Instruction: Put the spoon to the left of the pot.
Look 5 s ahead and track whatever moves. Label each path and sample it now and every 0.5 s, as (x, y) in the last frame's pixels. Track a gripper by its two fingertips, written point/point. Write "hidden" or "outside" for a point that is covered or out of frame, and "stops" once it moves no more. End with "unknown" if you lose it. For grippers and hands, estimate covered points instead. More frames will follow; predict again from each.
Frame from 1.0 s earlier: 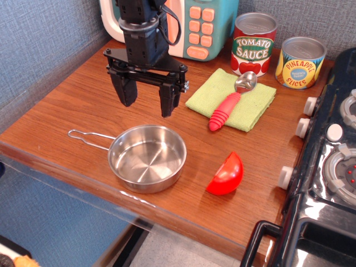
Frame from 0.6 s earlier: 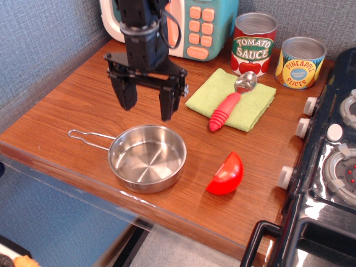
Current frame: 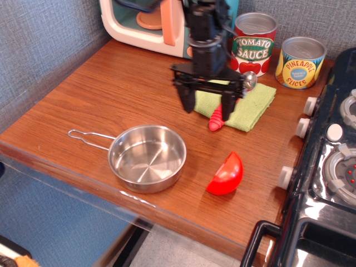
red-handled spoon: (233, 101) (233, 101) (233, 101) (232, 101) (235, 88) (226, 63) (154, 68) (77, 88) (65, 103) (63, 109) (60, 117)
black robot gripper: (189, 112)/(226, 120) (206, 106)/(241, 116) (212, 106)/(245, 115) (217, 109)/(237, 115) (221, 97)/(240, 102) (212, 72)/(232, 78) (139, 76)/(157, 81) (56, 98)/(72, 103) (46, 114)/(61, 120) (43, 116)/(56, 123) (38, 122)/(50, 131)

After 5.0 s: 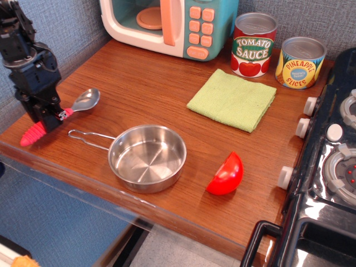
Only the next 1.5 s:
red-handled spoon: (60, 117) (55, 122) stops
black robot gripper: (38, 122)/(50, 131) (33, 122)/(49, 132) (35, 111)/(63, 124) (51, 88)/(85, 101)

